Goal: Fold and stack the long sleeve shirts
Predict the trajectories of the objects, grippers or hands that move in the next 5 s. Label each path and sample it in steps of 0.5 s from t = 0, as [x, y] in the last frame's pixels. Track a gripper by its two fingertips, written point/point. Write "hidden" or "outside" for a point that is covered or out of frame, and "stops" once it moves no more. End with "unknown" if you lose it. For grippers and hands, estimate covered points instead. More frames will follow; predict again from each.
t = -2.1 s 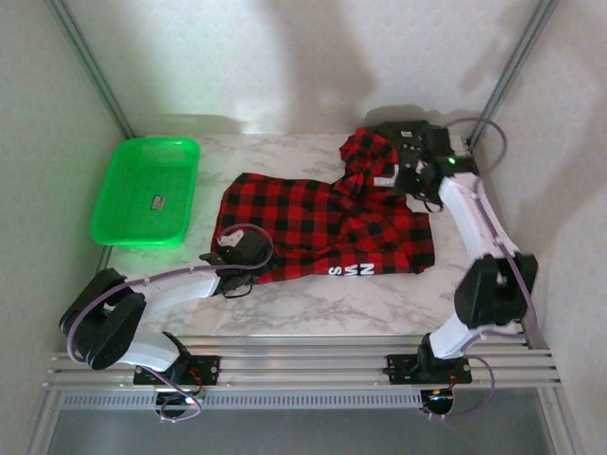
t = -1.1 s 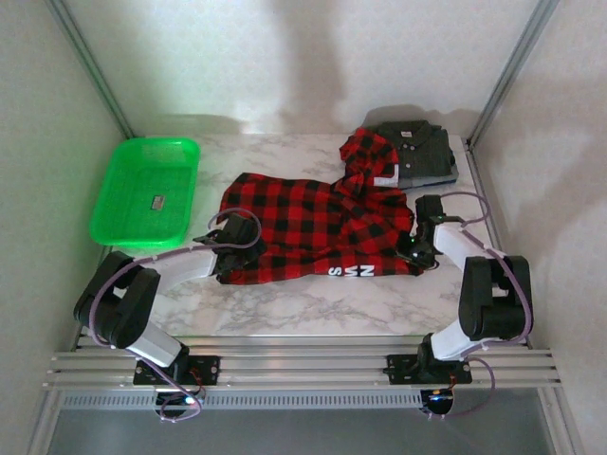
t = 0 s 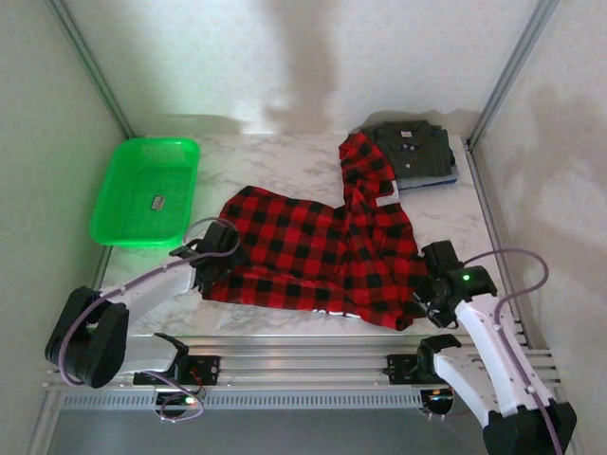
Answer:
robot's left gripper: [212, 274]/[237, 253] [254, 231]/[279, 214] [266, 239]/[291, 224] [261, 248]/[286, 233] [257, 248]/[282, 233] [253, 257]/[278, 242] [251, 261]/[276, 246] [250, 261]/[274, 245] [249, 260]/[274, 244] [251, 256]/[276, 241] [247, 260]/[273, 245]
robot's right gripper: [422, 301]/[433, 314] [363, 190]/[379, 194] [337, 186]/[350, 184] [341, 187]/[351, 182] [351, 177]/[351, 177] [369, 128]/[369, 128] [380, 174]/[380, 174] [400, 215]/[400, 215] [390, 271]/[392, 272] [406, 236]/[425, 252] [400, 230]/[409, 237]

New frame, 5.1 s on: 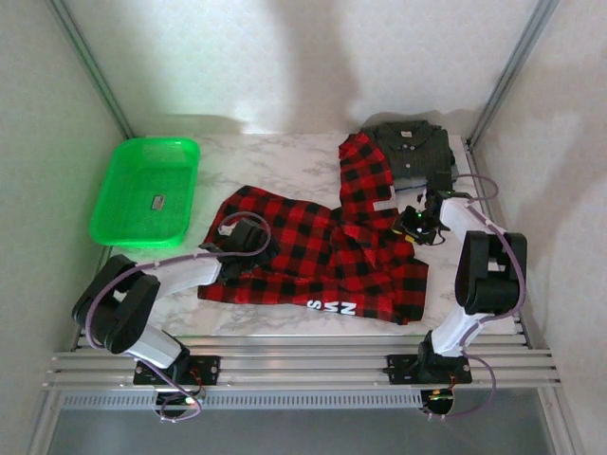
robot's left gripper: [245, 262]/[271, 247] [244, 263]/[270, 248] [244, 263]/[270, 248] [243, 265]/[270, 250] [245, 264]/[271, 250] [235, 268]/[261, 252] [243, 265]/[268, 249] stops
robot's right gripper: [396, 231]/[406, 237] [387, 251]/[396, 256] [389, 254]/[392, 256] [392, 246]/[392, 246] [393, 241]/[393, 241] [392, 240]/[403, 246] [388, 252]/[398, 260] [387, 257]/[396, 265] [389, 257]/[397, 264] [394, 251]/[394, 251] [393, 254]/[400, 260]

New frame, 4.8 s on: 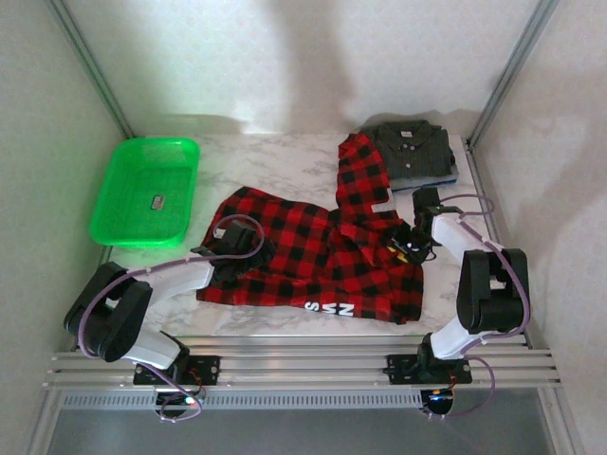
robot's left gripper: [242, 266]/[268, 251] [242, 266]/[268, 251] [242, 266]/[268, 251] [242, 266]/[268, 251] [242, 266]/[268, 251] [248, 256]/[273, 239] [242, 235]/[264, 214] [213, 252]/[232, 227] [206, 270]/[224, 245] [223, 309]/[246, 292] [232, 332]/[250, 323]
robot's right gripper: [393, 250]/[399, 255] [390, 254]/[400, 262] [392, 258]/[399, 264] [396, 256]/[396, 256] [394, 246]/[394, 246] [379, 223]/[379, 223] [336, 217]/[336, 217] [267, 266]/[267, 266] [238, 288]/[257, 288] [319, 253]/[346, 258] [337, 261]/[366, 265]

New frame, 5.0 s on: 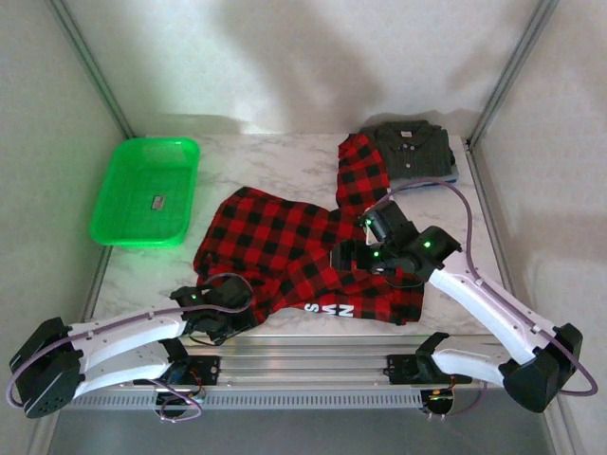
robot's left gripper: [232, 332]/[250, 323] [233, 330]/[248, 323] [248, 313]/[263, 306] [247, 316]/[261, 311] [251, 312]/[252, 311] [235, 278]/[236, 278] [213, 275]/[214, 275] [217, 278]/[217, 278] [215, 282]/[215, 282] [206, 284]/[215, 284] [233, 236]/[261, 228]
robot's right gripper: [336, 261]/[366, 264] [338, 264]/[367, 267] [339, 264]/[368, 267] [340, 264]/[369, 267] [344, 267]/[372, 270] [343, 267]/[372, 271] [342, 270]/[371, 274] [345, 271]/[371, 276] [349, 275]/[373, 279] [355, 285]/[376, 287] [366, 266]/[392, 272]

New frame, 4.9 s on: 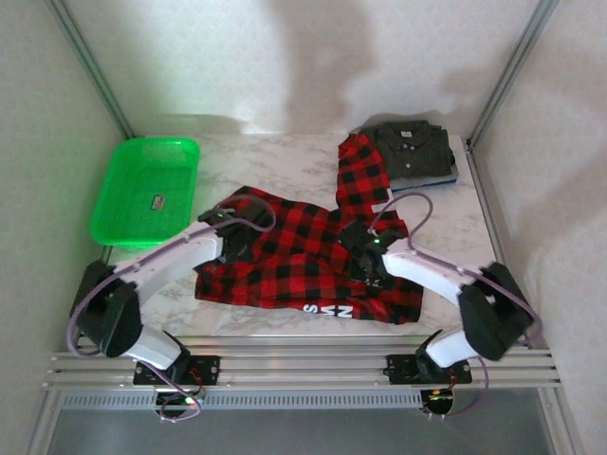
robot's left gripper: [210, 256]/[238, 252] [257, 272]/[271, 267] [245, 265]/[271, 255] [234, 184]/[262, 177] [222, 173]/[245, 170] [237, 190]/[253, 189] [246, 192]/[247, 192] [246, 193]/[247, 193] [247, 194]/[248, 194] [244, 185]/[244, 185] [237, 195]/[237, 195]
robot's right gripper: [359, 277]/[383, 282] [356, 281]/[370, 285] [363, 251]/[387, 260] [376, 199]/[397, 203] [371, 199]/[391, 203] [371, 202]/[390, 206] [372, 198]/[389, 201] [376, 199]/[389, 201] [381, 199]/[381, 199] [382, 185]/[383, 185] [385, 200]/[385, 200]

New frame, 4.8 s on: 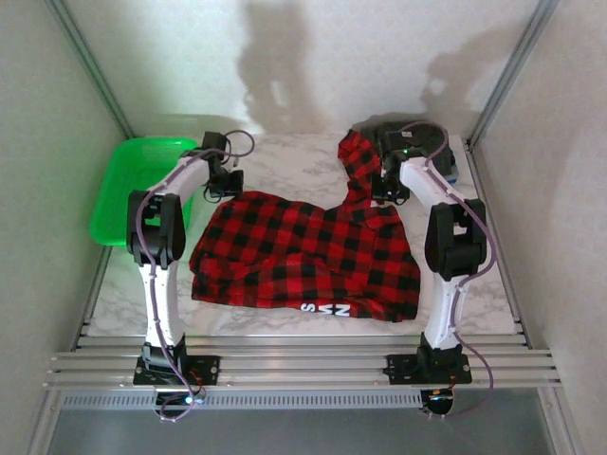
red and black plaid shirt: [310, 251] [308, 255] [305, 258] [305, 262] [305, 266] [306, 270] [306, 271] [306, 271] [306, 270] [304, 267] [301, 264]
robot's left gripper: [239, 192]/[240, 192] [226, 197]/[227, 197] [222, 206]/[222, 206] [214, 206]/[214, 206] [210, 213]/[210, 213] [188, 223]/[209, 221] [232, 192]/[255, 185] [264, 225]/[282, 215] [262, 237]/[280, 227] [264, 231]/[281, 221] [262, 224]/[278, 213]
robot's right gripper: [384, 198]/[384, 198] [388, 208]/[388, 208] [385, 234]/[386, 234] [385, 244]/[385, 244] [385, 252]/[385, 252] [381, 267]/[388, 268] [377, 244]/[404, 249] [350, 187]/[370, 188] [341, 190]/[358, 192] [352, 188]/[352, 188] [347, 136]/[347, 136]

